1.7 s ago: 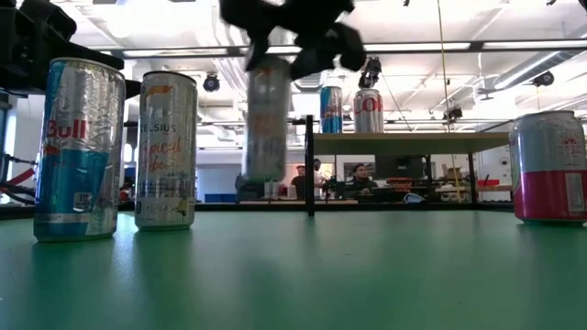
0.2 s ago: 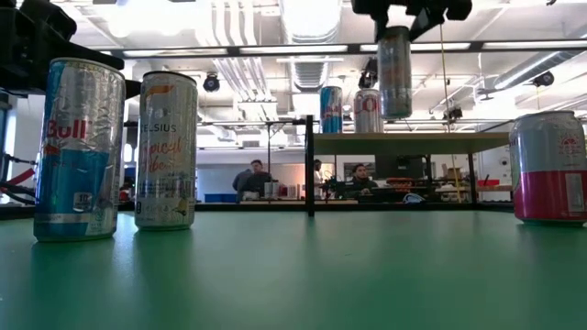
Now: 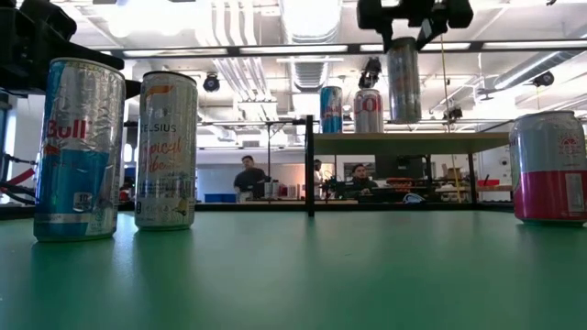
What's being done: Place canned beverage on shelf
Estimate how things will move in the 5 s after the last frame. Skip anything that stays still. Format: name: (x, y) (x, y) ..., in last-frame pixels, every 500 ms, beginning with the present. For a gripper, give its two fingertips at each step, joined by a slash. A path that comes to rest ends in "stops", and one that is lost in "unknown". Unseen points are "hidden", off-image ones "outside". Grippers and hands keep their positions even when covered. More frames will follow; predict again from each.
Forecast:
slim silver Celsius can: (404, 81) (407, 98) (405, 103) stops
robot's right gripper: (388, 52)/(413, 53) (392, 73)/(416, 72) (391, 78)/(417, 78) (387, 79)/(418, 79) (384, 84)/(423, 84) (382, 94)/(421, 94) (386, 98)/(425, 98) (386, 104)/(424, 103) (387, 107)/(424, 106) (393, 107)/(417, 106) (392, 106)/(416, 104)

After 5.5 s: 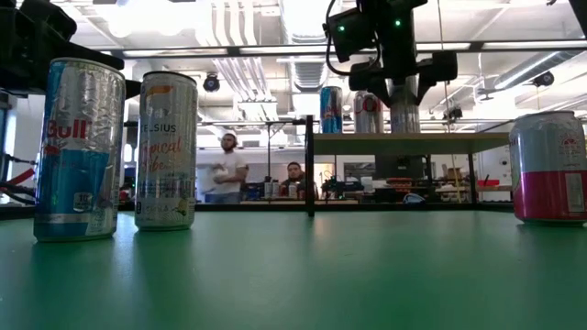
slim silver Celsius can: (405, 103) (405, 103) (405, 103) (405, 103) (405, 103) (406, 102) (407, 100) (407, 99) (402, 99) (393, 99) (389, 100)
robot's right gripper: (392, 106)/(418, 105) (384, 101)/(422, 100) (384, 79)/(424, 81) (382, 61)/(419, 66) (390, 74)/(426, 77) (387, 81)/(422, 83) (391, 81)/(416, 83) (389, 78)/(415, 80) (387, 74)/(412, 77) (376, 72)/(399, 79) (372, 75)/(395, 82)

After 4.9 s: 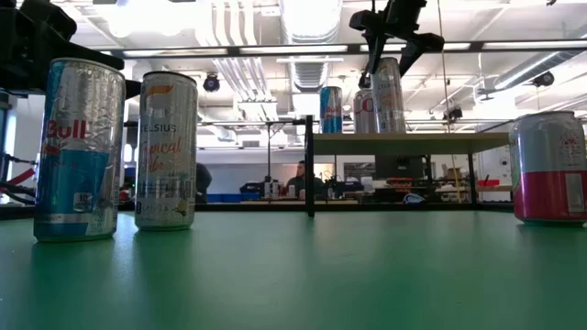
slim silver Celsius can: (389, 100) (390, 100) (390, 100) (390, 100) (390, 100) (390, 100) (390, 100) (395, 100) (401, 100) (403, 103) (405, 106)
robot's right gripper: (372, 75)/(395, 82) (373, 76)/(407, 83) (372, 66)/(412, 69) (368, 74)/(409, 75) (368, 76)/(409, 77) (372, 77)/(406, 77) (377, 77)/(401, 77) (381, 76)/(404, 76) (389, 76)/(411, 76) (398, 82)/(419, 80) (395, 87)/(417, 85)

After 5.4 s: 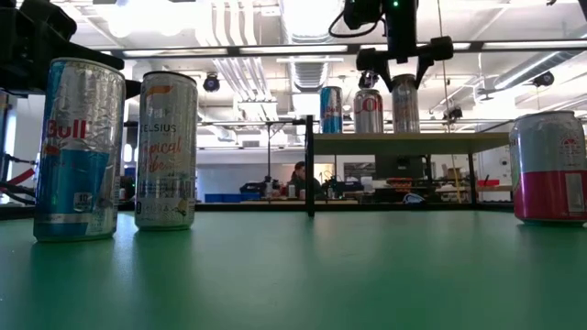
pink and white Spindrift can: (550, 169) (550, 169) (550, 169) (550, 169) (550, 169) (550, 169) (550, 169) (550, 169) (550, 169) (550, 169) (517, 154)
robot's right gripper: (394, 90)/(416, 89) (394, 91)/(416, 89) (392, 89)/(423, 87) (395, 81)/(431, 78) (394, 74)/(436, 76) (422, 70)/(474, 73) (469, 75)/(535, 72) (514, 96)/outside (509, 125)/outside (507, 138)/(585, 139) (493, 135)/(548, 139)

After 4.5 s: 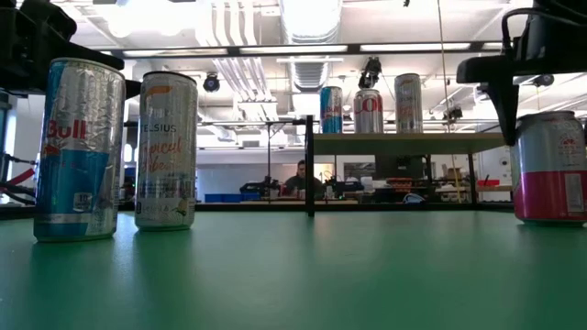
pink and white Spindrift can: (550, 169) (517, 154) (483, 139) (457, 129) (463, 139) (469, 148) (472, 156) (464, 159) (455, 162) stops
robot's right gripper: (507, 138)/(585, 139) (493, 135)/(548, 139) (438, 89)/(463, 106) (458, 76)/(447, 102) (478, 79)/(443, 106) (488, 99)/(434, 117) (490, 93)/(432, 113) (487, 91)/(425, 114) (438, 99)/(418, 119) (457, 83)/(426, 113) (446, 88)/(442, 120)

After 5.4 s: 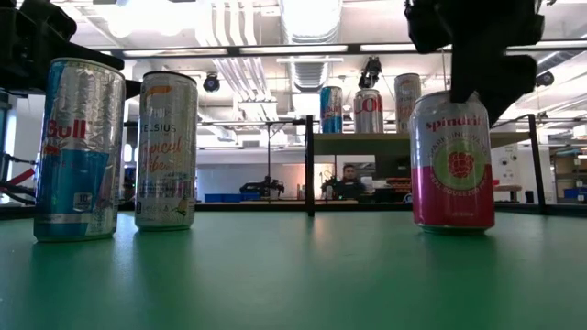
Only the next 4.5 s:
pink and white Spindrift can: (452, 162) (451, 161) (450, 161) (445, 156) (439, 150) (438, 148) (445, 150) (451, 152) (449, 156) (447, 159)
robot's right gripper: (444, 82)/(464, 123) (423, 39)/(480, 90) (396, 90)/(476, 118) (382, 120)/(463, 139) (392, 114)/(460, 126) (399, 96)/(447, 117) (425, 88)/(460, 113) (410, 100)/(473, 118) (397, 108)/(464, 126) (391, 107)/(468, 127)

